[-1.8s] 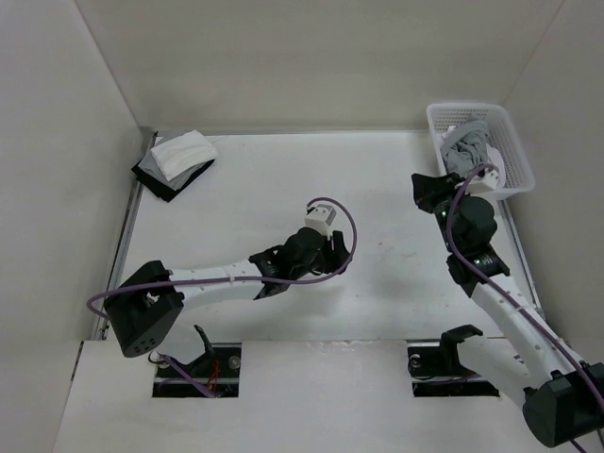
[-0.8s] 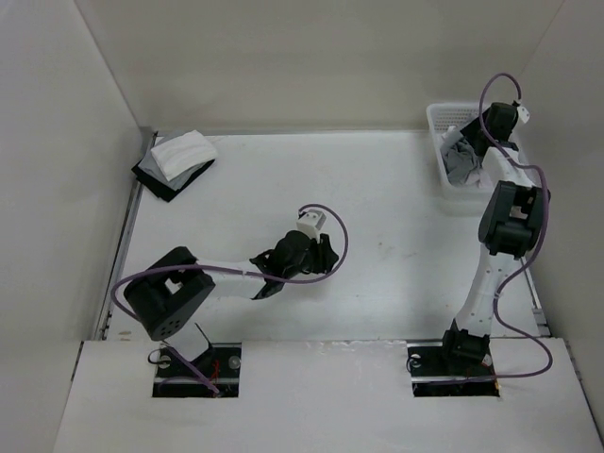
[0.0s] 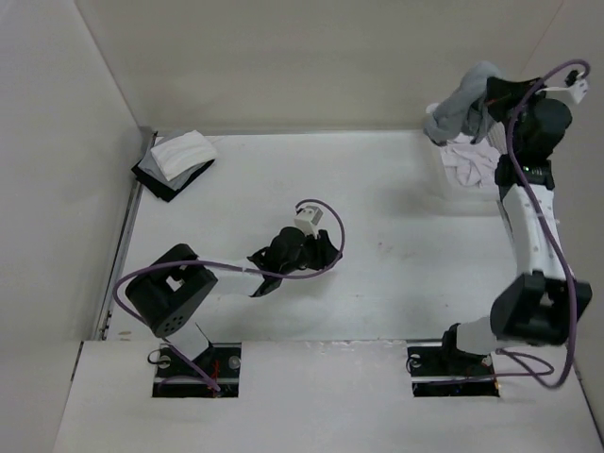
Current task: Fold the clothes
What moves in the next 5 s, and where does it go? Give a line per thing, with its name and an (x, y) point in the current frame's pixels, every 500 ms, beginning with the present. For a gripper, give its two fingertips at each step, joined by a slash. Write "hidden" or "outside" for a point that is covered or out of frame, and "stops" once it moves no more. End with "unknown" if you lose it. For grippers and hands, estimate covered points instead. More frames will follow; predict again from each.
gray tank top: (463, 106) (392, 191) (337, 229) (324, 238) (324, 238) (324, 238) (324, 237) (326, 232) (343, 243) (363, 262) (355, 257)
robot's left gripper: (332, 251)/(341, 253) (283, 217)/(292, 216) (254, 233)/(265, 229) (263, 266)/(273, 264) (267, 264)/(278, 262) (272, 267)/(285, 265) (246, 247)/(256, 241) (241, 247)/(251, 241) (263, 252)/(276, 247) (313, 266)/(329, 265) (326, 258)/(328, 258)
robot's right gripper: (492, 76)/(492, 76) (392, 145)/(392, 145) (345, 201)/(345, 201) (311, 304)/(324, 304) (307, 291)/(307, 291) (344, 272)/(348, 274) (285, 290)/(296, 286) (294, 290)/(294, 290) (364, 223)/(364, 223) (372, 231)/(372, 231) (373, 228)/(373, 228)

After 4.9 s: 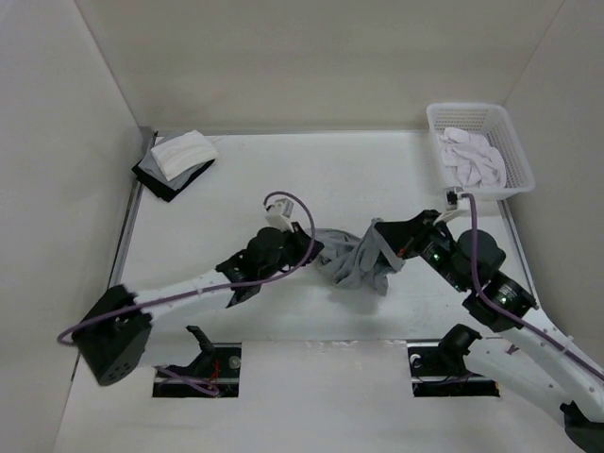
gray tank top: (359, 257) (334, 260) (311, 258) (297, 229) (297, 229) (297, 229) (297, 229) (300, 224) (302, 220) stops
robot's left gripper: (320, 244)/(322, 244) (261, 197)/(262, 198) (268, 203)/(271, 202) (239, 183)/(248, 174) (234, 267)/(240, 262) (219, 301)/(227, 293) (221, 302)/(228, 296) (229, 296)/(231, 294) (215, 252)/(216, 250) (222, 253)/(224, 251) (225, 251)/(226, 250)
robot's right gripper: (376, 223)/(376, 223) (515, 182)/(515, 182) (376, 144)/(376, 144) (360, 129)/(369, 134) (352, 235)/(353, 235) (353, 255)/(355, 255) (351, 254)/(354, 254) (359, 251)/(367, 252) (378, 259)/(387, 262) (372, 260)/(379, 262) (374, 262)/(374, 262)

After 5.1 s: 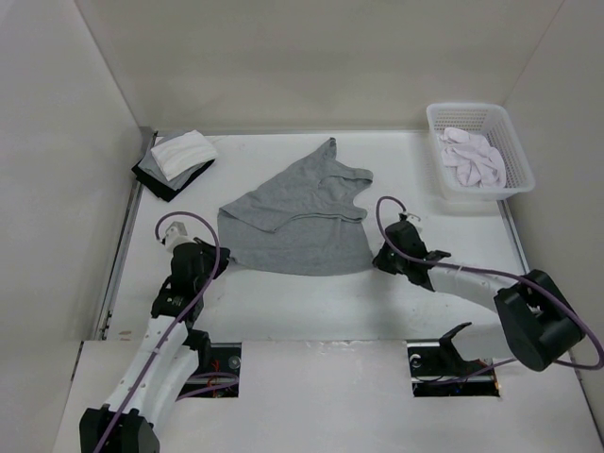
gray tank top: (303, 219) (359, 226) (359, 226) (343, 224) (324, 181) (320, 92) (333, 109) (348, 183) (314, 216) (305, 138) (307, 111)
robot's left gripper: (225, 250)/(226, 249) (229, 184)/(231, 183) (154, 119)/(155, 119) (207, 133)/(209, 132) (225, 90)/(227, 88) (168, 2)/(171, 0) (222, 161)/(225, 160) (124, 105)/(126, 104) (198, 83)/(200, 82) (172, 29)/(174, 27) (211, 158)/(213, 157)
robot's right gripper: (374, 260)/(374, 260) (429, 196)/(429, 196) (531, 104)/(531, 104) (483, 126)/(483, 126) (398, 57)/(398, 57) outside (408, 185)/(408, 185) outside (404, 72)/(404, 72) (420, 8)/(420, 8) (396, 167)/(396, 167)

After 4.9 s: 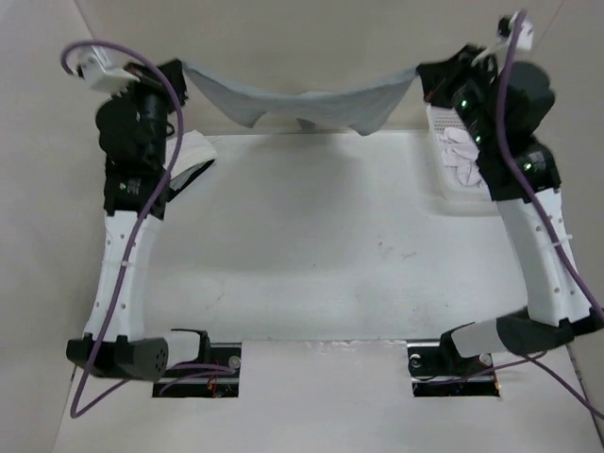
gray tank top: (307, 104) (309, 149) (312, 194) (314, 208) (316, 185) (316, 185) (316, 185) (316, 185) (315, 191) (310, 224) (301, 259)
robot's left gripper: (176, 61)/(178, 59) (219, 233)/(221, 232) (218, 255)/(220, 254) (241, 147)/(242, 146) (228, 189)/(235, 182) (238, 226)/(245, 217) (241, 222)/(243, 219) (242, 219)/(243, 217) (237, 208)/(238, 206) (187, 179)/(188, 178) (215, 190)/(216, 188)
robot's right gripper: (420, 63)/(420, 63) (386, 255)/(386, 255) (375, 305)/(375, 305) (400, 167)/(400, 167) (379, 179)/(382, 181) (377, 230)/(379, 232) (384, 235)/(392, 241) (382, 229)/(383, 230) (388, 218)/(388, 218) (435, 201)/(435, 201) (388, 191)/(388, 191)

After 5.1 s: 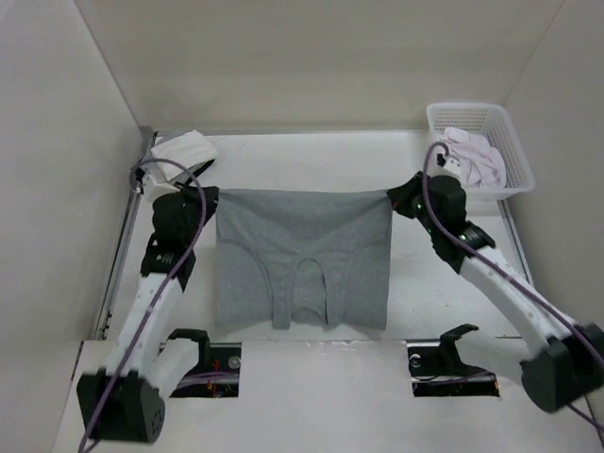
gray tank top: (303, 257) (303, 247) (304, 238) (307, 241) (308, 242) (321, 240) stops
robot's left gripper: (213, 188)/(215, 187) (224, 172)/(225, 170) (218, 217)/(219, 215) (211, 248)/(215, 242) (248, 239)/(253, 235) (264, 226)/(270, 222) (260, 218)/(265, 215) (239, 219)/(244, 214) (293, 228)/(298, 225) (287, 258)/(291, 255) (261, 227)/(271, 222)
robot's right gripper: (390, 190)/(390, 190) (381, 167)/(381, 167) (385, 222)/(385, 222) (386, 258)/(394, 263) (379, 246)/(385, 251) (393, 232)/(393, 232) (345, 200)/(345, 200) (283, 238)/(293, 236) (322, 235)/(322, 235) (327, 261)/(327, 261) (357, 207)/(367, 209)

